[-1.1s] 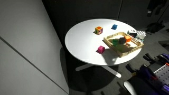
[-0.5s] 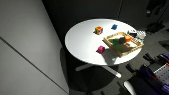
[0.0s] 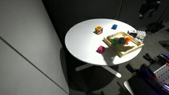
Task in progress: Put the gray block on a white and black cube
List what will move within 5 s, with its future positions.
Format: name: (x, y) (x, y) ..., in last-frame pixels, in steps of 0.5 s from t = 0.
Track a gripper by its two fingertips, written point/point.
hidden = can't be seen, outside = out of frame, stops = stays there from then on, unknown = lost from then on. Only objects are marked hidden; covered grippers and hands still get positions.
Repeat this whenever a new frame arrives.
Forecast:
robot gripper: (141, 19)/(149, 17) (132, 22)/(142, 22) (127, 29)/(137, 28) (125, 35)/(135, 36) (124, 39)/(134, 39) (122, 41)/(131, 40) (121, 43)/(130, 40) (120, 43)/(129, 40) (120, 43)/(129, 40) (120, 43)/(128, 41) (119, 42)/(126, 40)

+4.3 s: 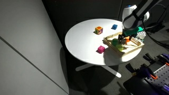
gray block: (122, 41) (122, 41) (122, 40) (122, 40) (122, 39) (123, 35) (126, 31) (130, 28) (133, 28) (134, 28) (134, 28)
robot gripper: (120, 43)/(128, 41) (120, 43)/(127, 40) (119, 42)/(126, 40) (119, 41)/(125, 39) (120, 40)/(125, 38) (120, 36)/(126, 34) (123, 32)/(129, 30) (127, 29)/(133, 28) (130, 29)/(136, 27) (131, 29)/(137, 28) (129, 28)/(138, 27)

